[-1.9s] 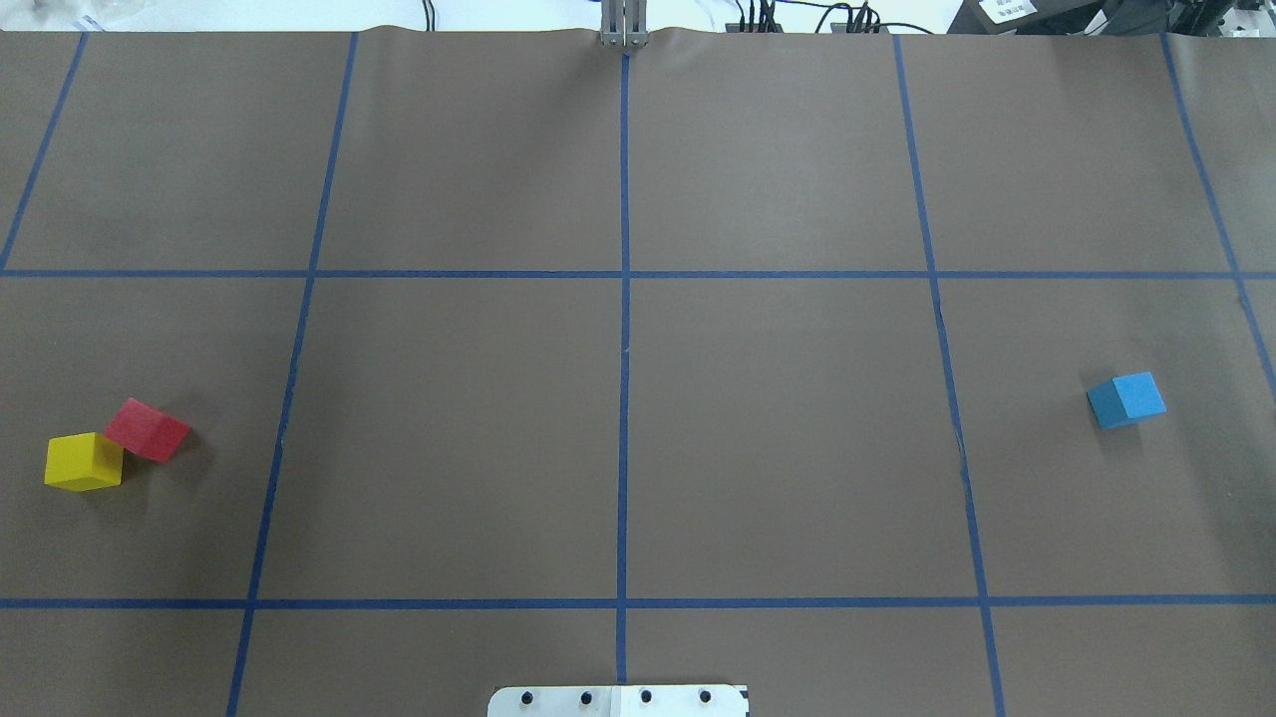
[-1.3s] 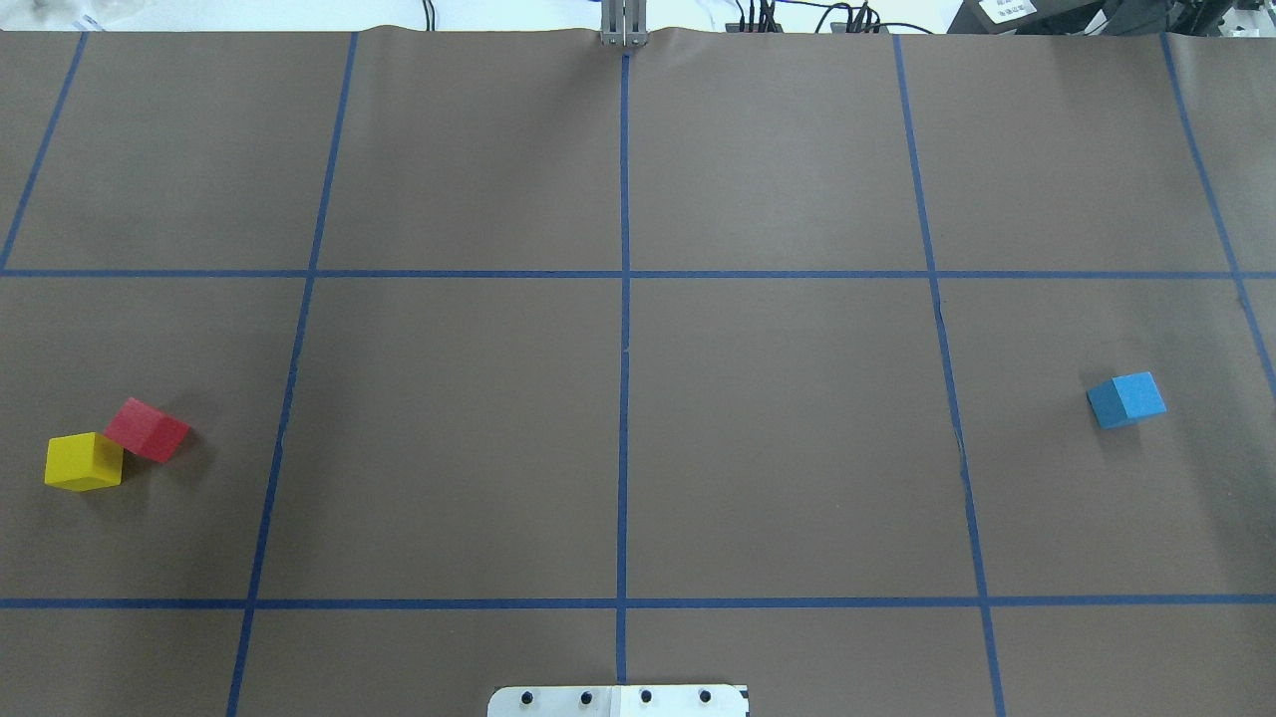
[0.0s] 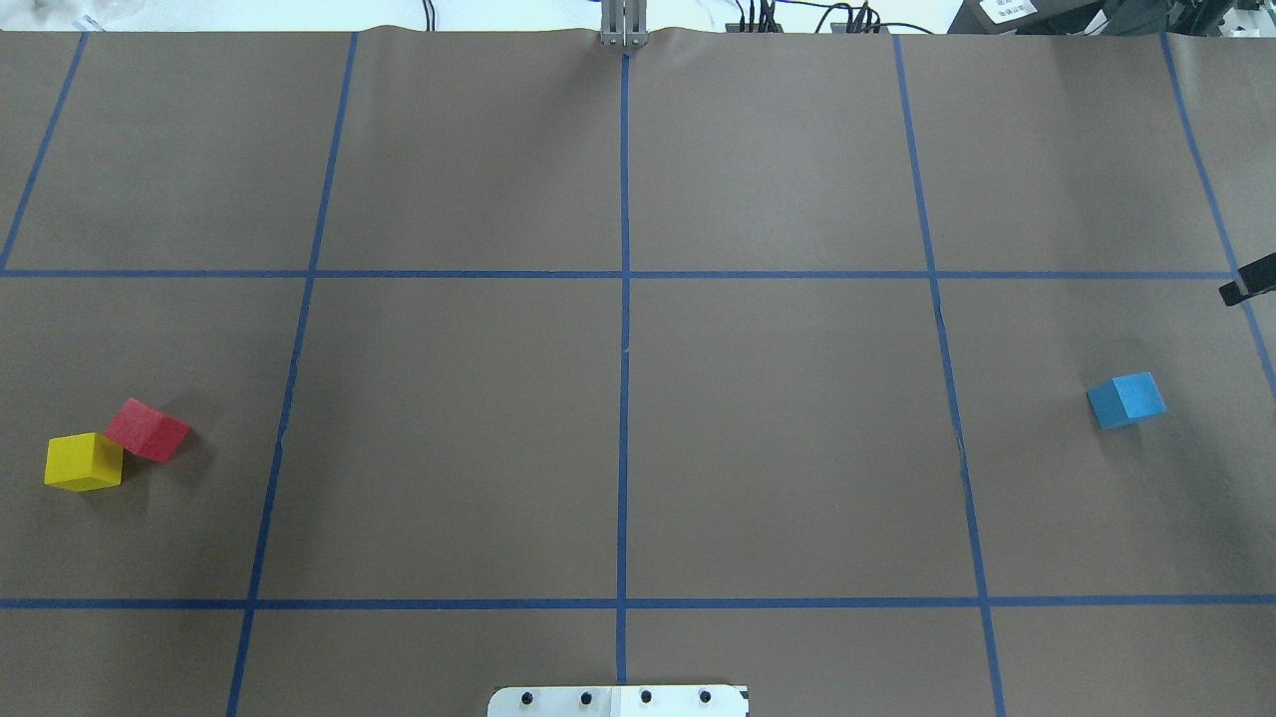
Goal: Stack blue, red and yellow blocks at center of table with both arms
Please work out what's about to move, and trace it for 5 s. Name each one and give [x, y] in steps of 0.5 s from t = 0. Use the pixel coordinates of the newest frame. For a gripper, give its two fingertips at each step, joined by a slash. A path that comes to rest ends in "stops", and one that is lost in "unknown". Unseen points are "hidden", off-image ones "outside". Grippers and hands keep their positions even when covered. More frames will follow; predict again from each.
blue block: [1126, 400] [1126, 400] [1126, 400] [1126, 400] [1126, 400] [1128, 392] [1031, 325] hidden hidden [622, 329] [618, 345]
robot's right gripper: [1228, 297]/outside [1126, 346]/[1192, 338] [1116, 371]/[1184, 365] [1105, 385]/[1172, 377] [1097, 400]/[1163, 390] [1103, 395]/[1140, 390] [1035, 328]/[1075, 325] [805, 272]/[848, 264] [649, 306]/[690, 302] [602, 333]/[643, 334] [598, 342]/[638, 344]

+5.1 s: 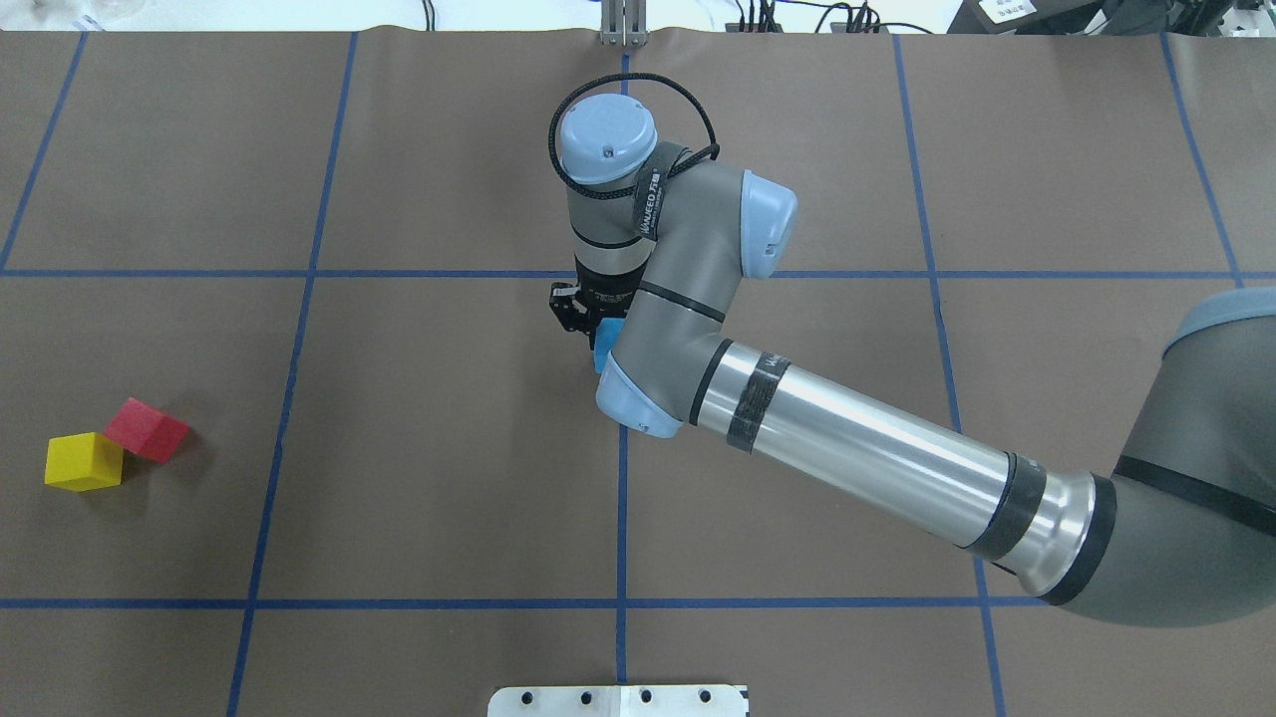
robot's left gripper: outside outside outside outside/[55, 272] [97, 422]/[177, 370] [138, 477]/[211, 420] [153, 483]/[221, 430] [137, 489]/[207, 437] [128, 487]/[199, 437] [114, 458]/[184, 408] [119, 451]/[187, 402]
robot's right gripper: [599, 343]/[639, 345] [585, 326]/[657, 328] [655, 268]/[733, 270] [815, 241]/[892, 231] [883, 236]/[959, 219] [891, 241]/[967, 224] stops

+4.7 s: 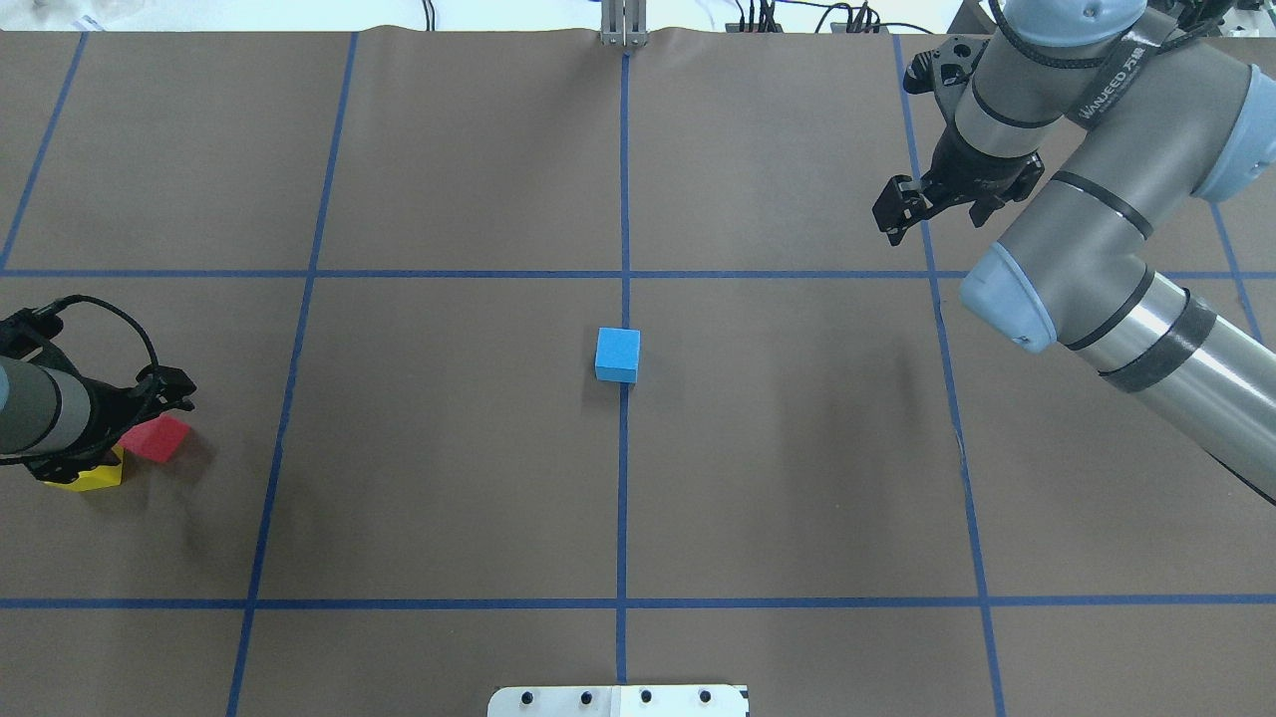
red block: [148, 430] [148, 430] [148, 430] [148, 430] [151, 432] [151, 429] [243, 405] [379, 371] [516, 336] [580, 324] [600, 331]
robot's left gripper: [114, 454]/[184, 405] [118, 452]/[187, 402] [116, 454]/[184, 405] [111, 454]/[179, 405] [109, 453]/[173, 403] [128, 442]/[166, 413] [110, 413]/[157, 389] [250, 348]/[302, 337] [487, 329]/[536, 325] [562, 311]/[610, 317] [586, 320]/[630, 327]
robot's right gripper: [895, 237]/[971, 220] [898, 236]/[975, 218] [901, 237]/[978, 218] [902, 236]/[979, 218] [905, 238]/[982, 219] [906, 239]/[983, 220] [913, 243]/[990, 224] [967, 236]/[1046, 219] [1138, 211]/[1219, 191] outside outside

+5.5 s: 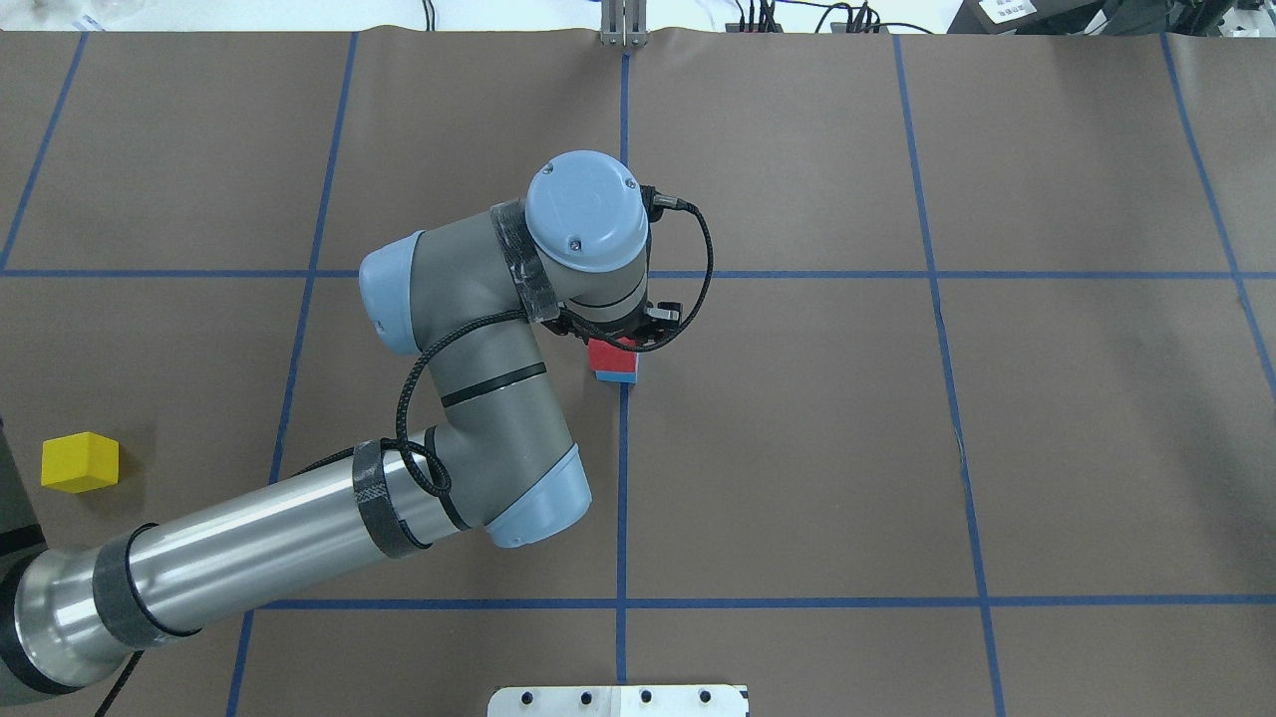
robot's left gripper: [591, 336]/[636, 340] [592, 339]/[636, 342] [591, 336]/[634, 340] [595, 333]/[639, 337] [583, 332]/[650, 337] [567, 305]/[647, 310] [390, 266]/[479, 282] [89, 350]/[186, 366] [3, 416]/[95, 409] outside/[86, 412] outside/[87, 417]

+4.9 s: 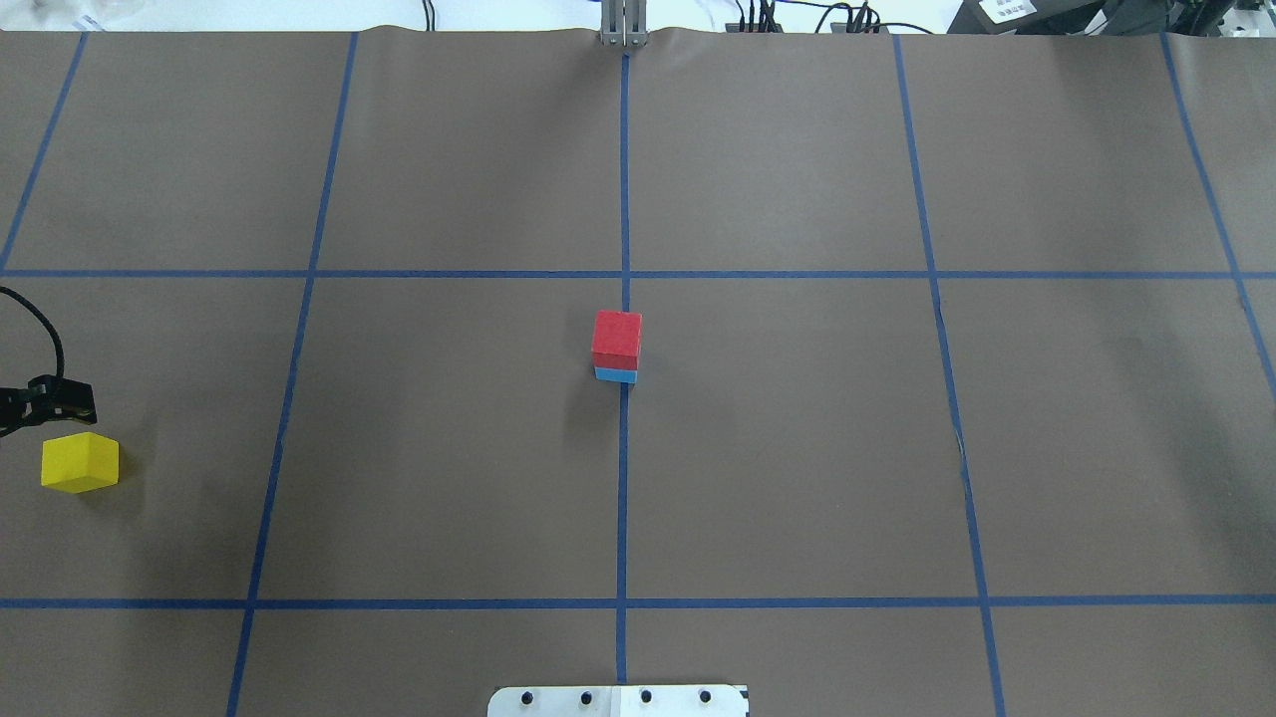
yellow block: [80, 462] [80, 462] [80, 462] [80, 462] [80, 462] [93, 469] [99, 423] [290, 326] [508, 281] [545, 290] [582, 300]
robot's left gripper: outside/[87, 416] [6, 450]/[94, 429] [17, 467]/[105, 448] [25, 472]/[112, 454] [39, 469]/[121, 453] [70, 473]/[119, 463] [63, 425]/[115, 424] [270, 318]/[324, 323] [482, 279]/[535, 284] [571, 273]/[619, 281] [590, 287]/[637, 293]

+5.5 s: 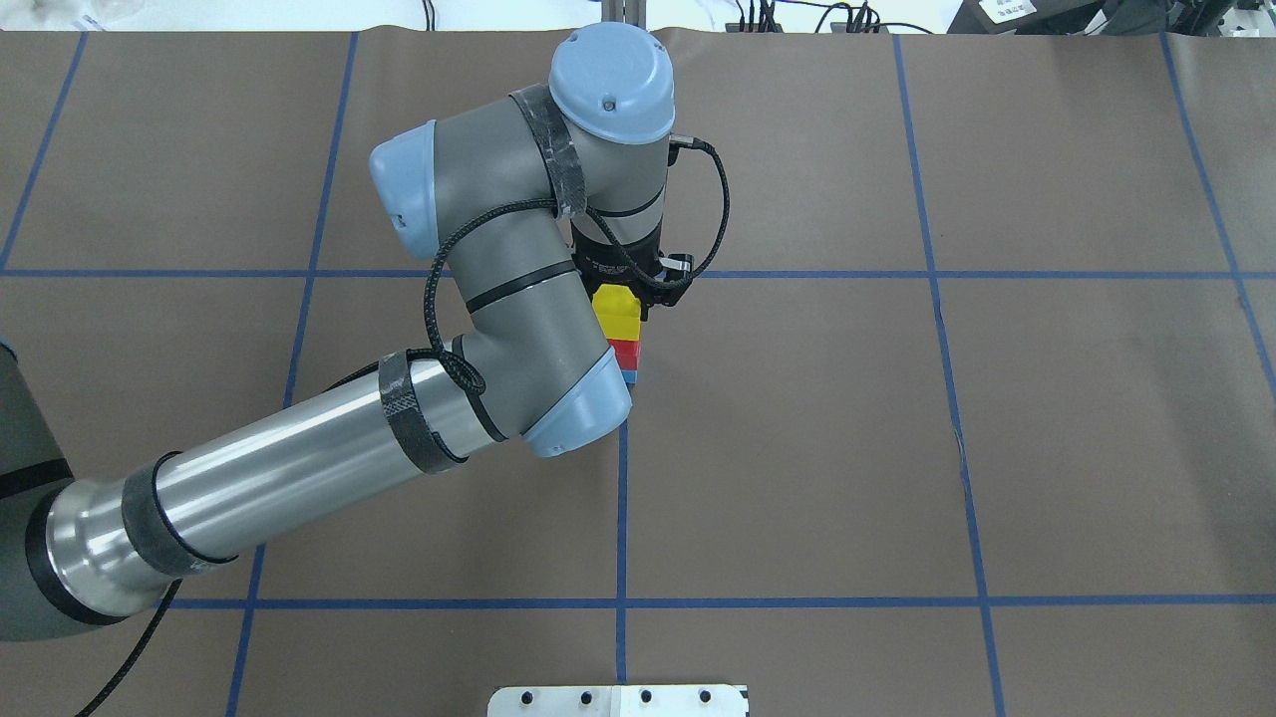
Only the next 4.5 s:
robot's left gripper: [593, 307]/[640, 313] [592, 309]/[638, 315] [593, 311]/[639, 317] [593, 314]/[639, 320] [592, 320]/[638, 327] [588, 323]/[634, 328] [589, 324]/[635, 330] [590, 325]/[636, 332] [583, 321]/[654, 327] [578, 293]/[662, 297]

